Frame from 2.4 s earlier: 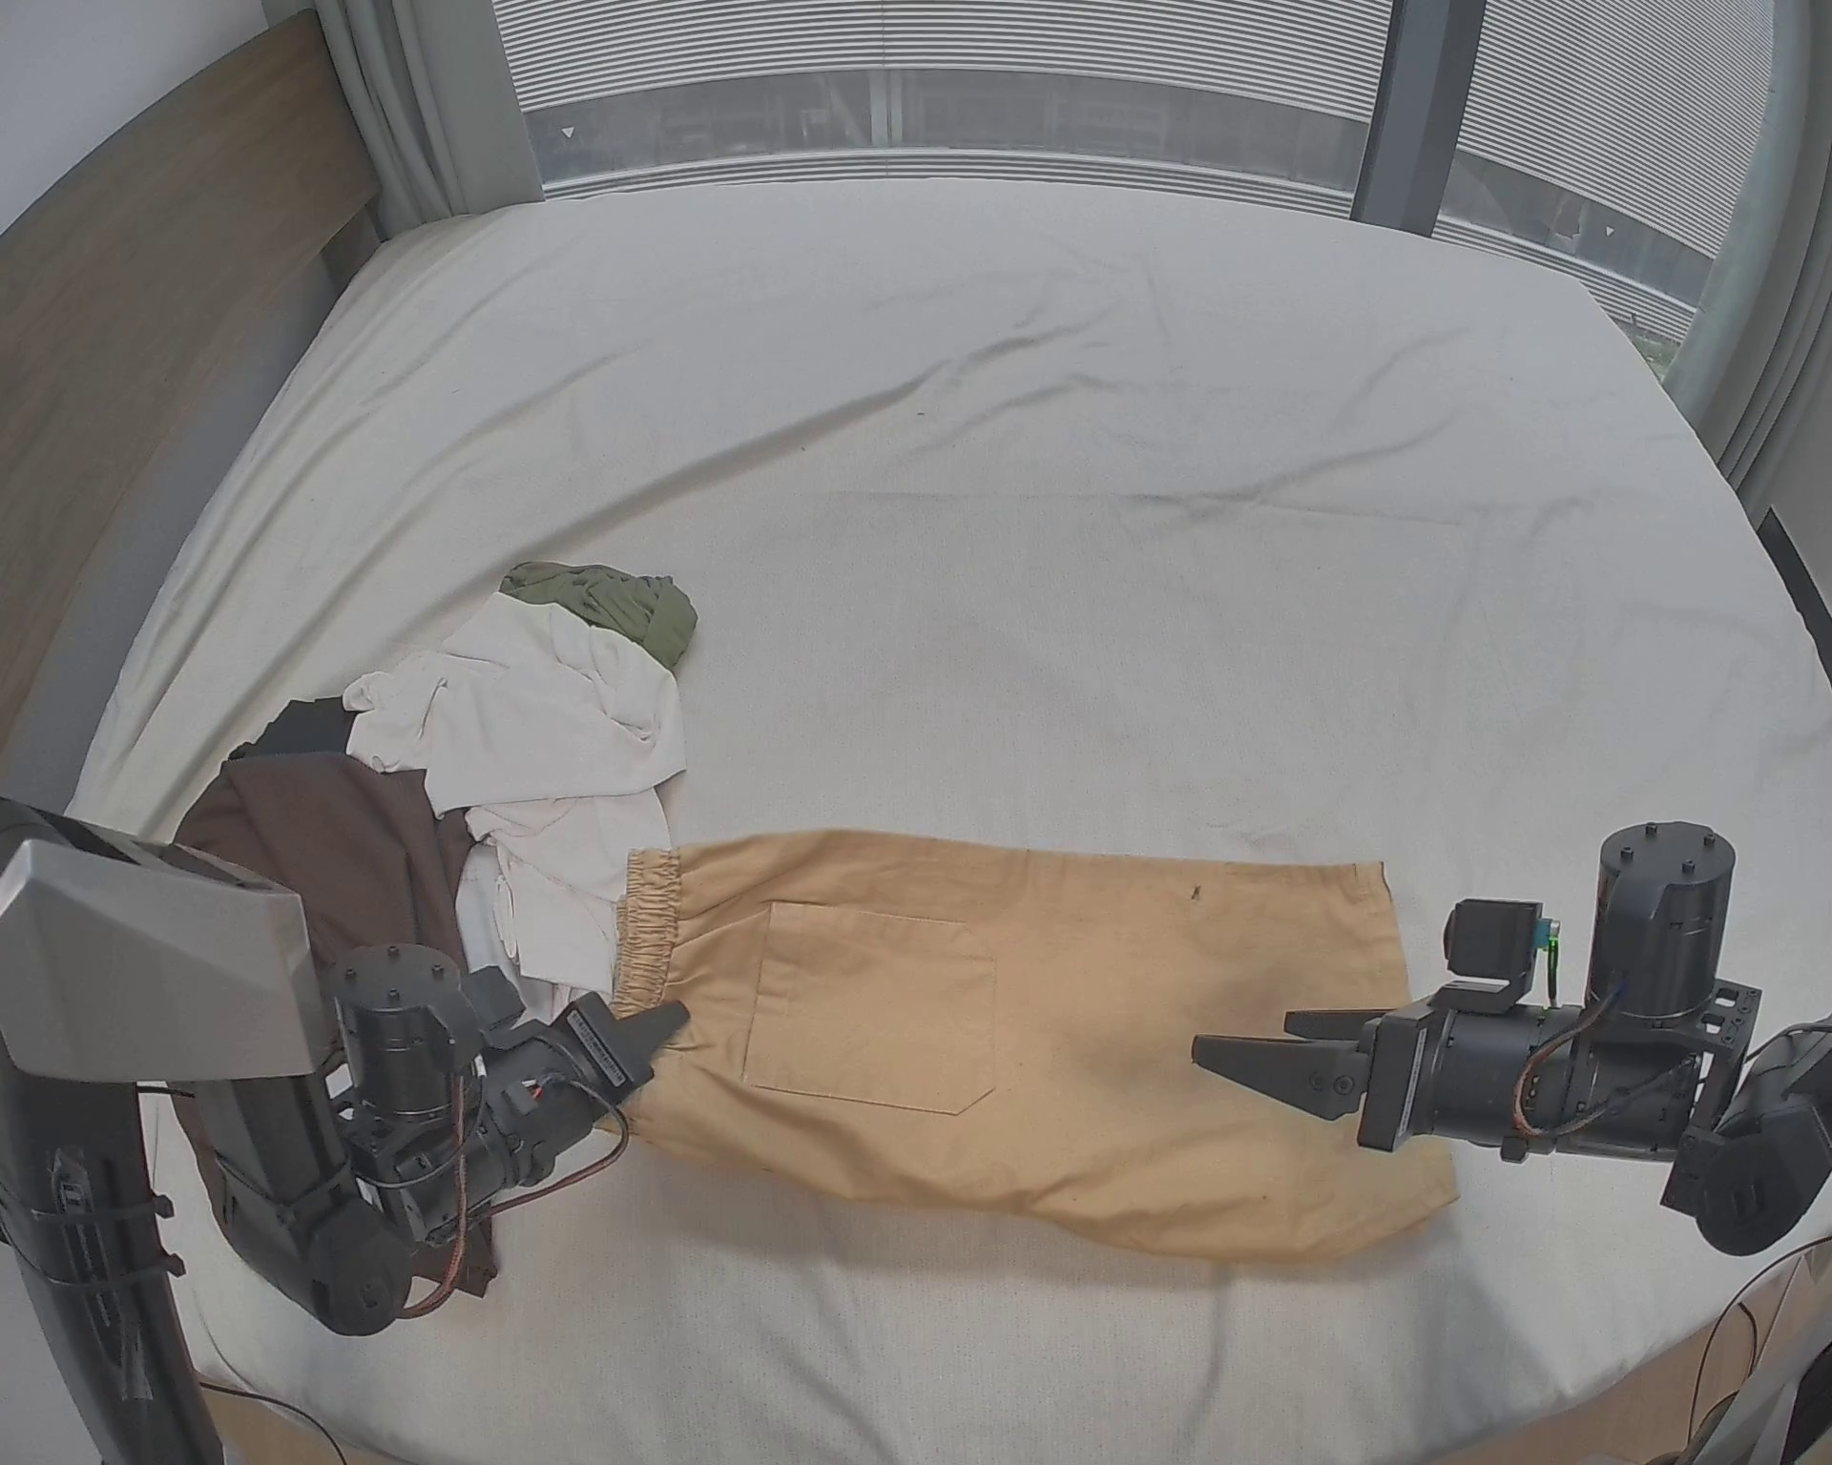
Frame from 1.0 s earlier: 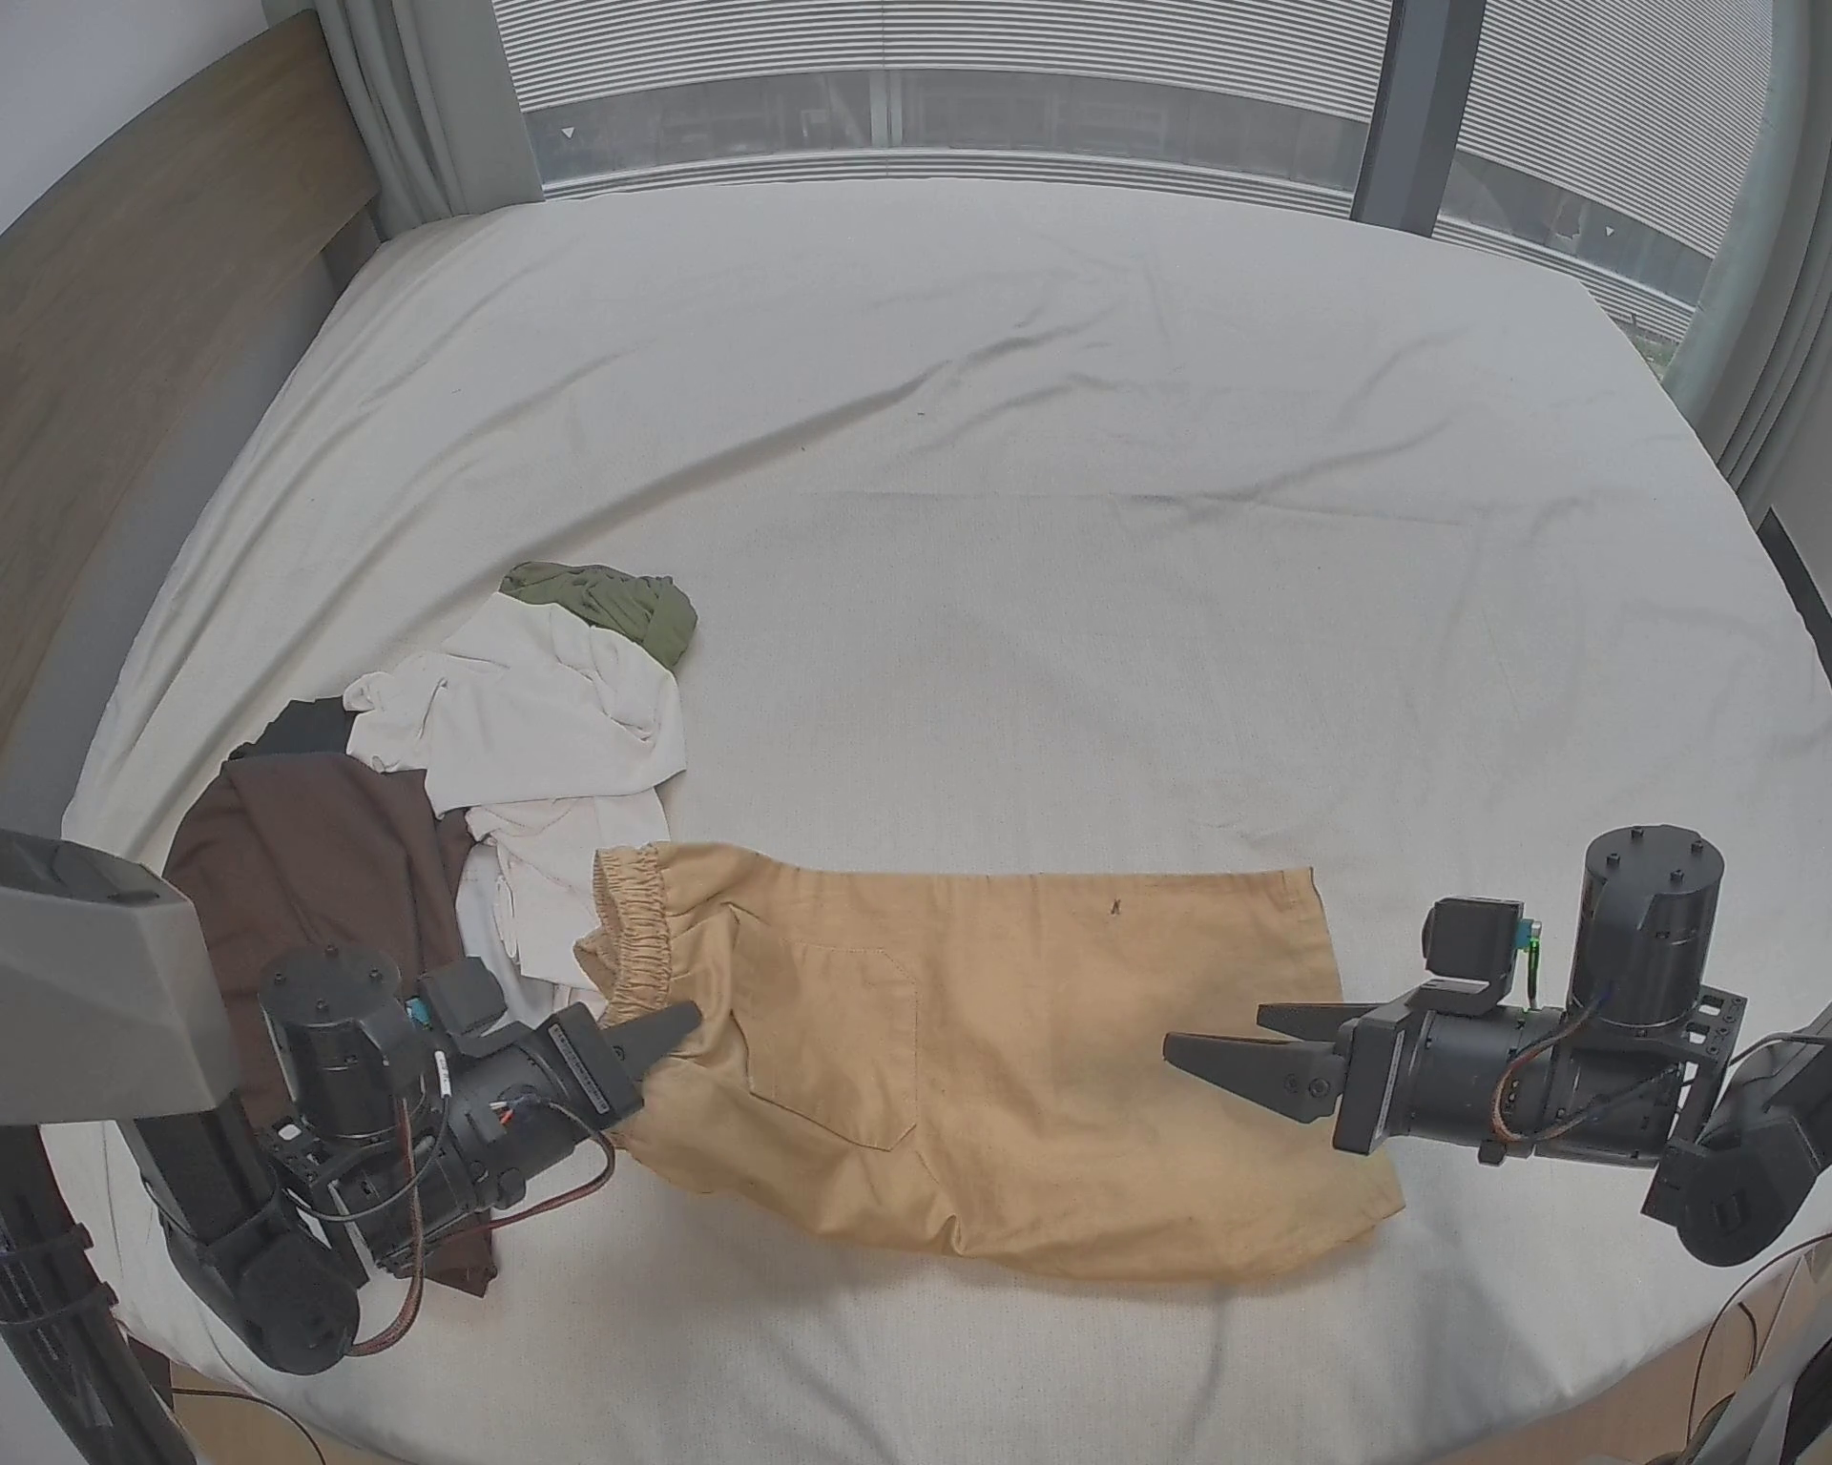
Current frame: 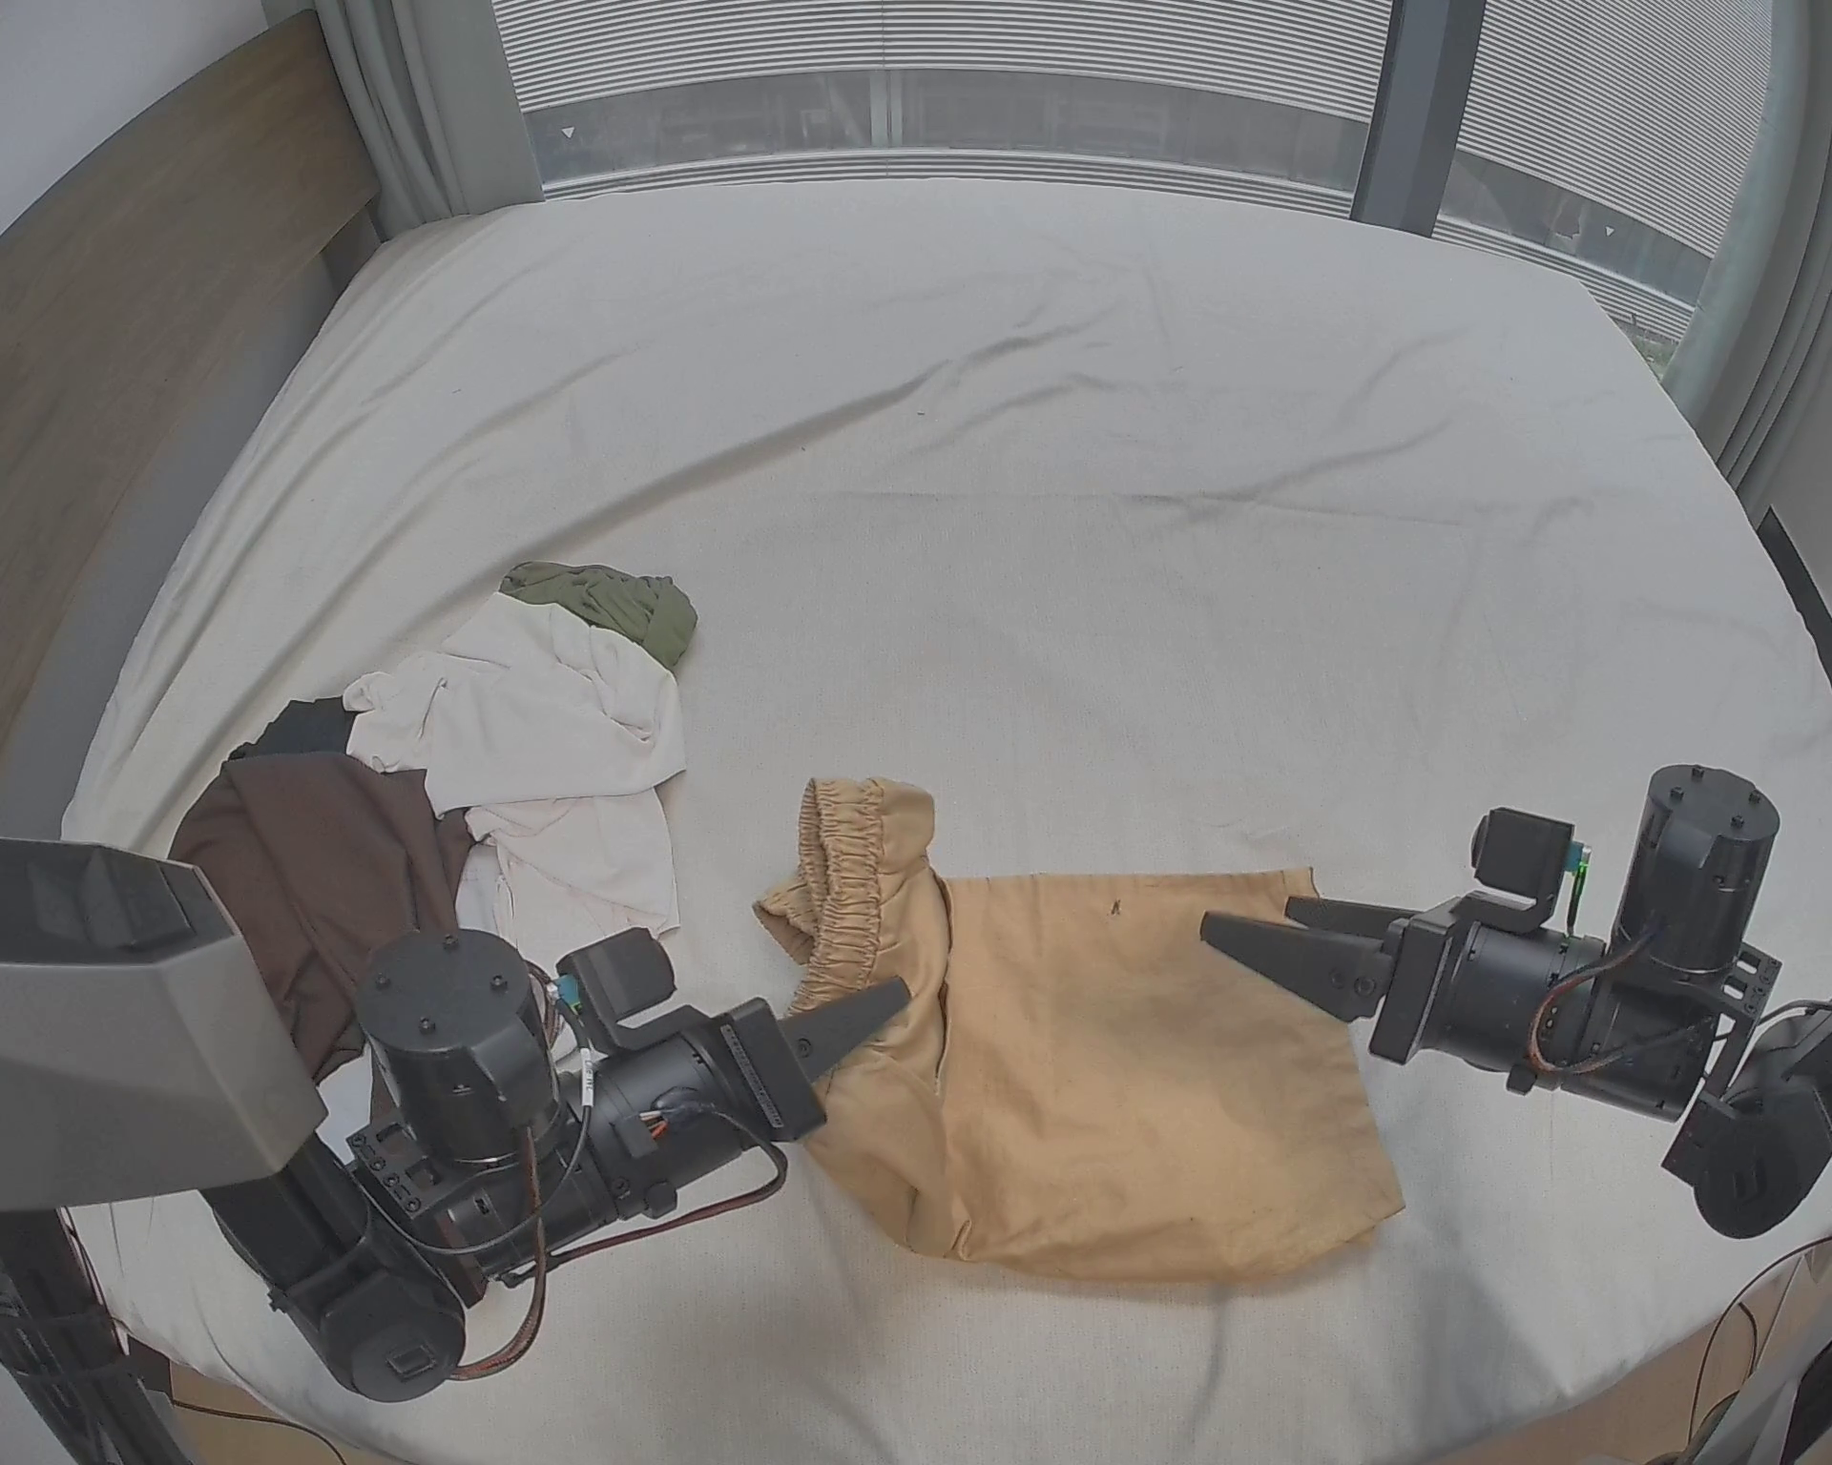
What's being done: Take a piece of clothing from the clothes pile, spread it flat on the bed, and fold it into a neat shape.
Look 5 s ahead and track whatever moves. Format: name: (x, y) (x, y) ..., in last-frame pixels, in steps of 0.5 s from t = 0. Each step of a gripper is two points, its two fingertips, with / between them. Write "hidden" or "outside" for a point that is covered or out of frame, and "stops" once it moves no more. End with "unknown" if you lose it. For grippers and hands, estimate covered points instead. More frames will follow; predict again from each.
tan shorts: (1085, 1053) (1112, 1053) (1138, 1053) (1156, 1054) (1168, 1059) (1172, 1064) (1179, 1079) stops
robot's left gripper: (892, 995)/(908, 990) (983, 976)/(1001, 972) (1074, 982)/(1092, 979) (1175, 985)/(1195, 982) (1211, 999)/(1231, 997) (1197, 1020)/(1280, 1009) (1160, 1016)/(1296, 995) (876, 892)/(1002, 876) (610, 890)/(731, 923) (561, 1013)/(678, 1098) (557, 1075)/(670, 1157)
robot's right gripper: (1214, 908)/(1297, 891) (1246, 828)/(1322, 832) (1272, 767)/(1343, 784) (1278, 750)/(1347, 770) (1296, 716)/(1361, 747) (1305, 706)/(1369, 738) (1306, 713)/(1369, 744) (1294, 741)/(1359, 769) (1274, 788)/(1345, 809) (1294, 941)/(1384, 926) (1359, 1042)/(1452, 1008)

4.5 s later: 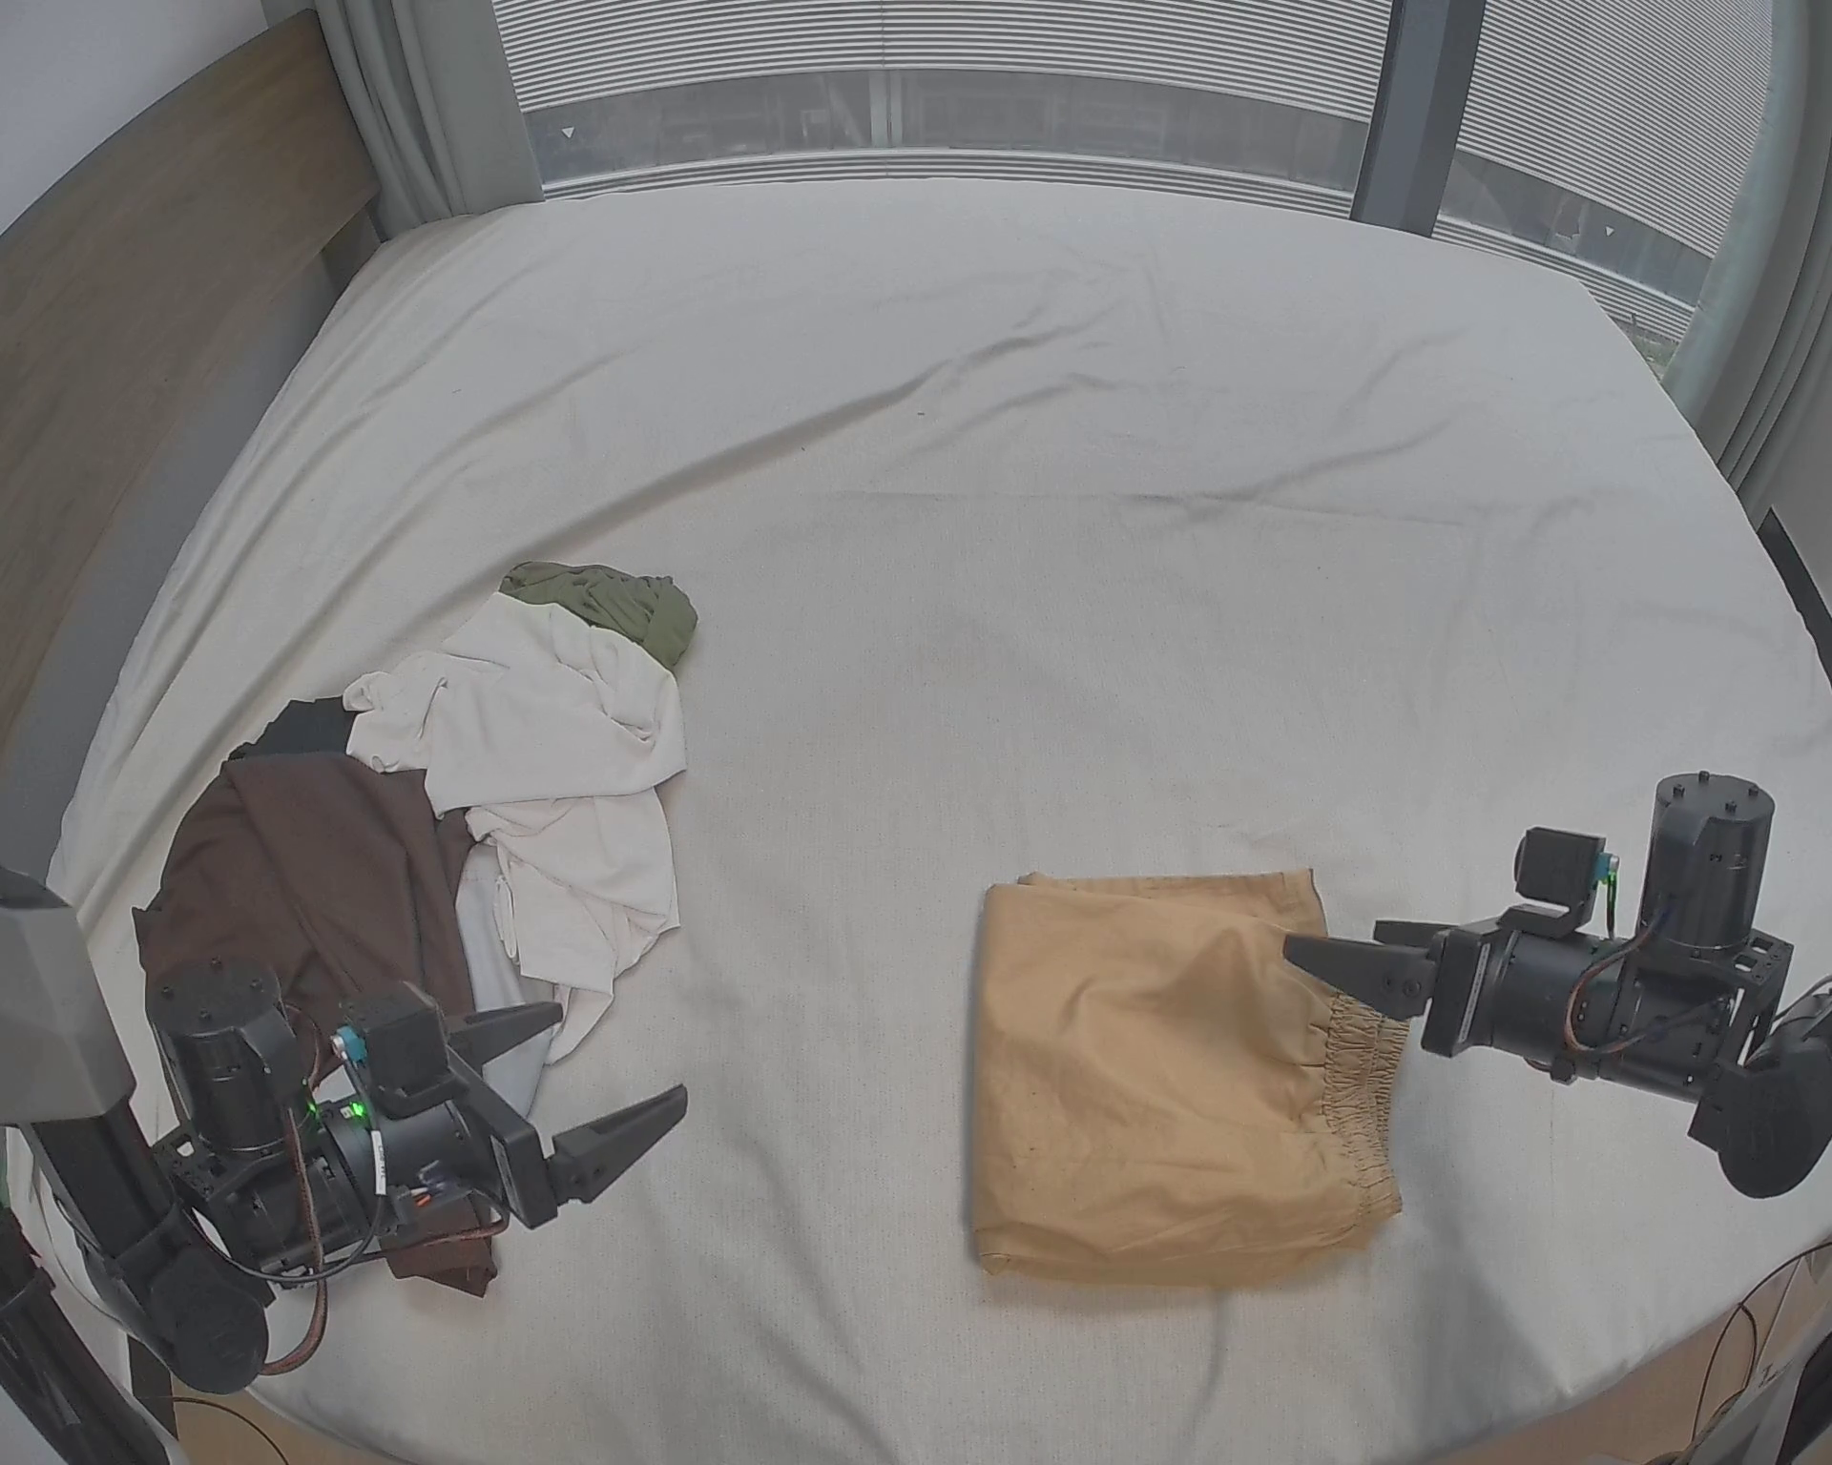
tan shorts: (1179, 1079) (1179, 1079) (1179, 1079) (1179, 1079) (1179, 1079) (1174, 1079) (1164, 1083) (1146, 1068) (1135, 1041) (1113, 985) (1083, 884)
robot's left gripper: (561, 1013)/(678, 1098) (557, 1075)/(670, 1157) stops
robot's right gripper: (1294, 941)/(1384, 926) (1359, 1042)/(1452, 1008) (1347, 1157)/(1440, 1124) (1320, 1209)/(1409, 1178) (1286, 1215)/(1373, 1194) (1247, 1172)/(1331, 1160) (1257, 1181)/(1273, 1179) (1228, 1112)/(1243, 1108) (1207, 1037)/(1221, 1032) (1182, 953)/(1193, 948) (1154, 820)/(1167, 821)

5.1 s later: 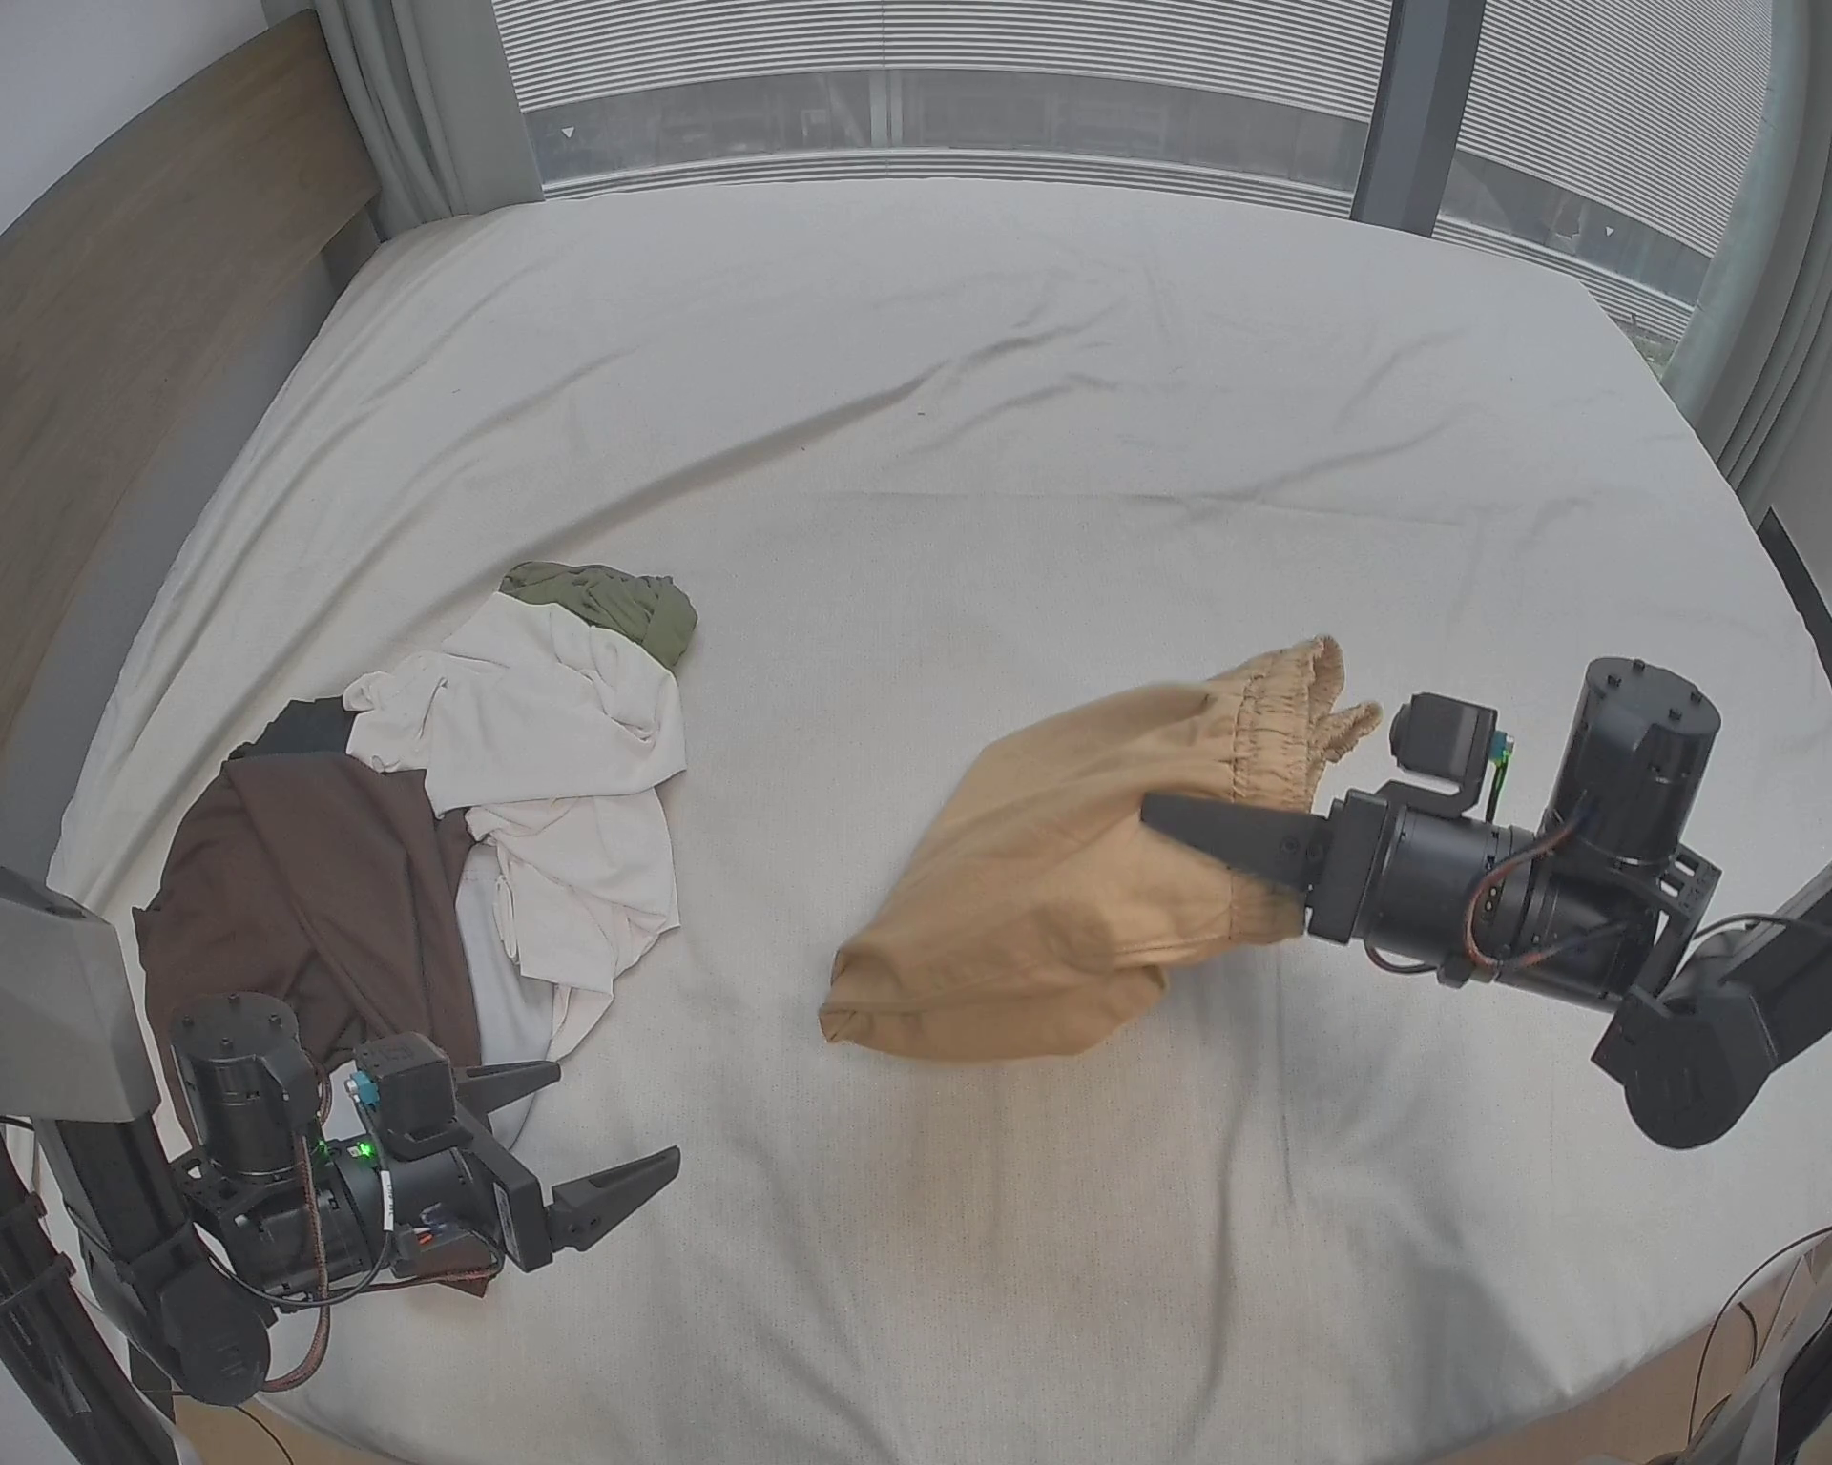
tan shorts: (1076, 861) (1046, 770) (1017, 679) (1010, 689) (1008, 724) (1010, 755) (1021, 765) stops
robot's left gripper: (558, 1071)/(672, 1157) (560, 1072)/(674, 1158) (569, 1076)/(682, 1163) (569, 1074)/(683, 1159) (567, 1075)/(680, 1157) (570, 1075)/(683, 1158) (575, 1072)/(688, 1152) (579, 1056)/(692, 1139) (556, 937)/(677, 1044) (382, 865)/(504, 985) (196, 1031)/(289, 1161)
robot's right gripper: (1147, 778)/(1160, 781) (1119, 611)/(1133, 621) (1065, 570)/(1080, 581) (1029, 528)/(1044, 538) (1026, 695)/(1042, 697) (1117, 784)/(1132, 786) (1096, 840)/(1166, 842) (1211, 844)/(1280, 830) (1388, 733)/(1432, 703) (1694, 875)/(1696, 784) (1804, 1184)/(1828, 1043)

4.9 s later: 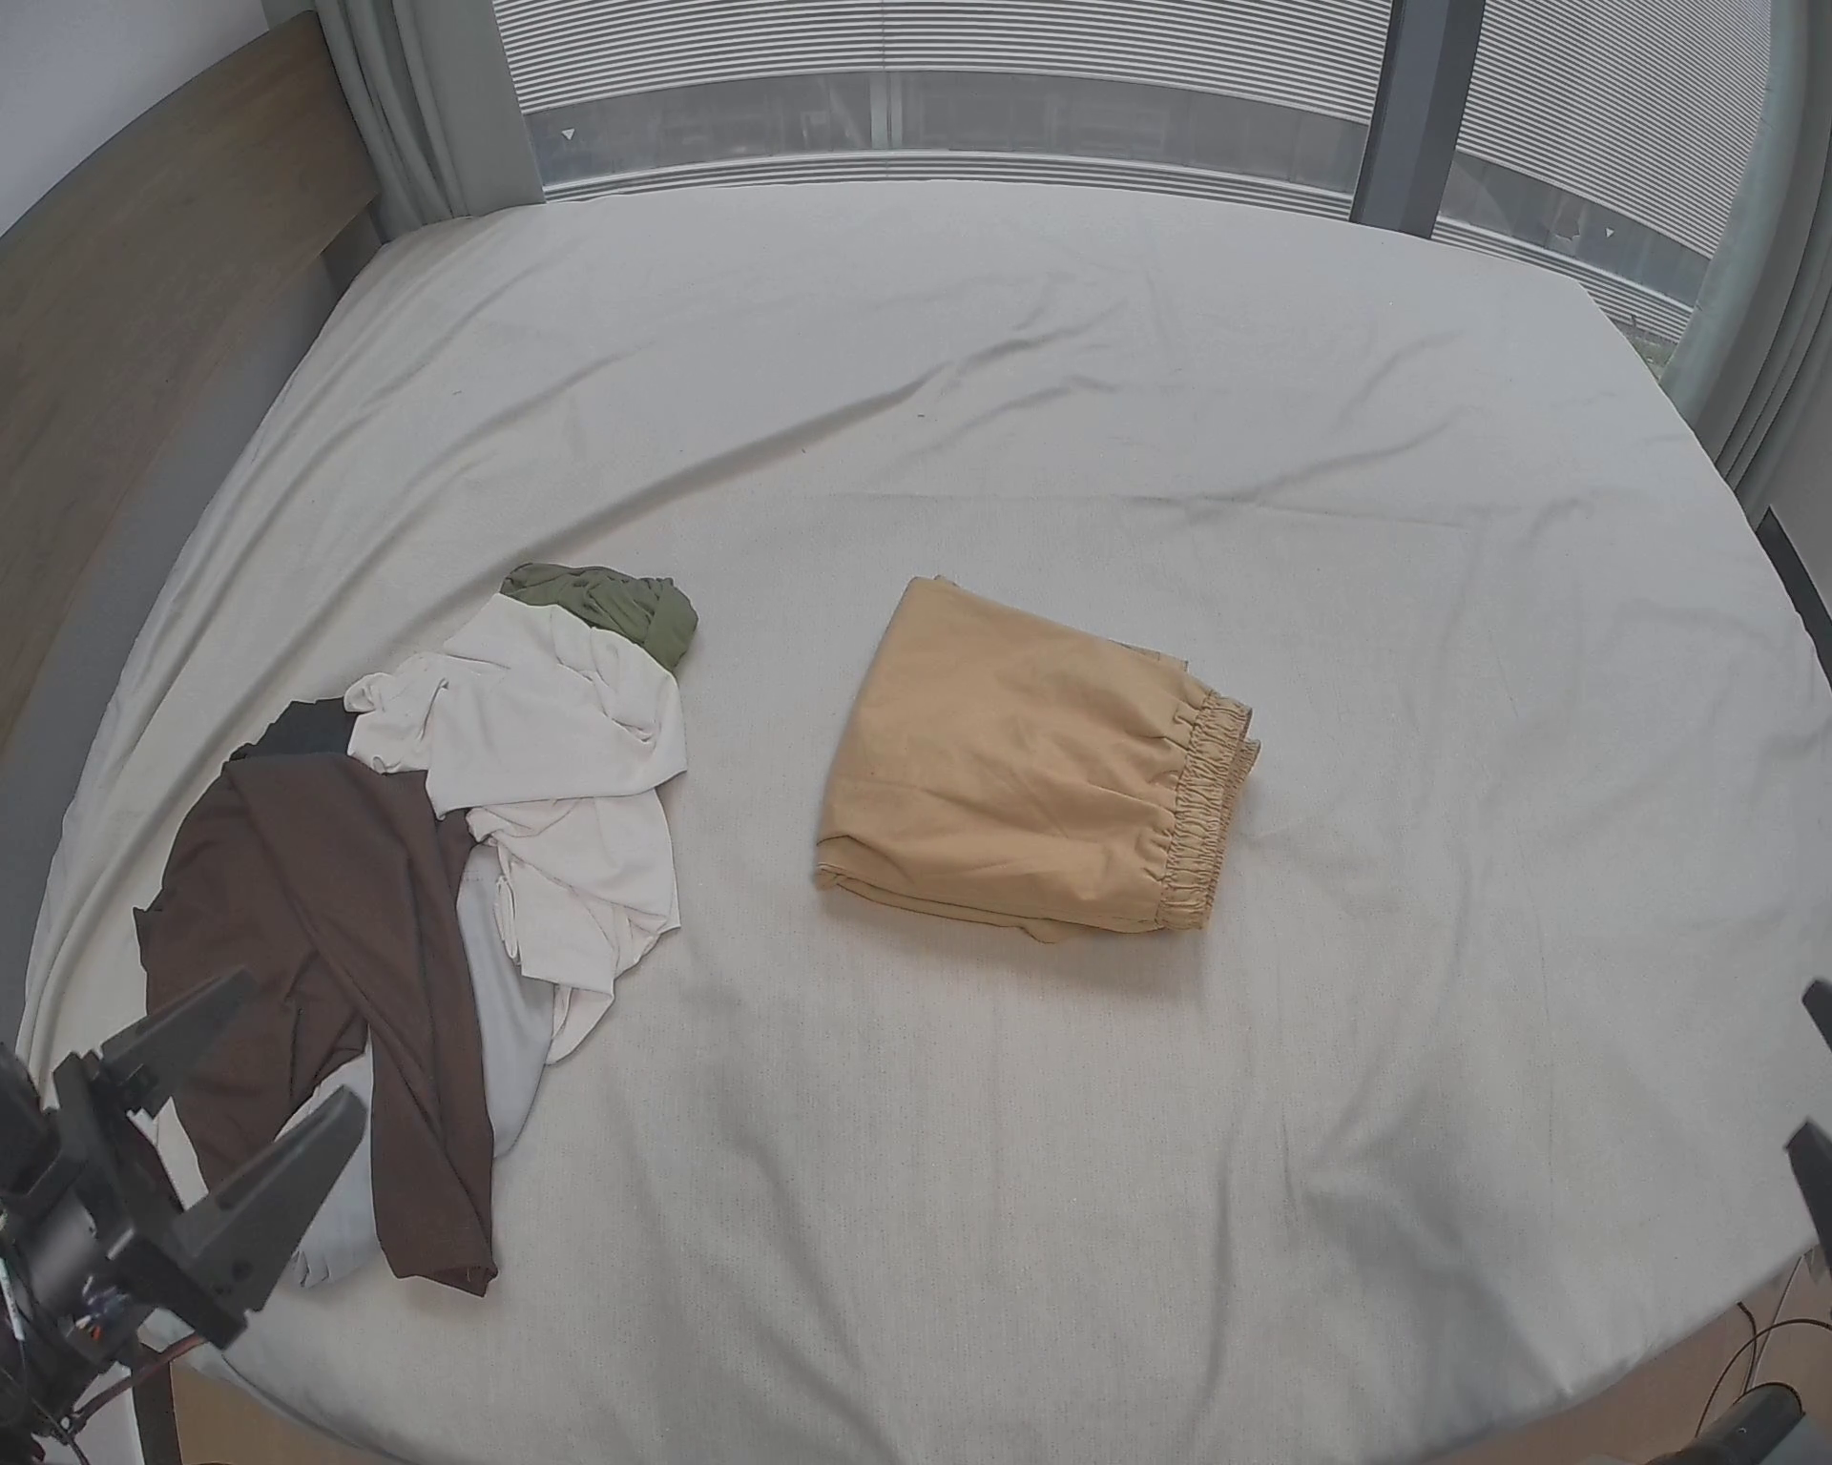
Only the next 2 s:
robot's left gripper: (232, 990)/(331, 1115) (111, 1161)/(217, 1277) (77, 1206)/(212, 1302) (84, 1226)/(216, 1304) (83, 1225)/(213, 1302)
robot's right gripper: (1807, 1135)/(1821, 999) (1763, 1184)/outside (1739, 1215)/(1822, 1146) (1748, 1205)/outside (1730, 1220)/(1824, 1154)

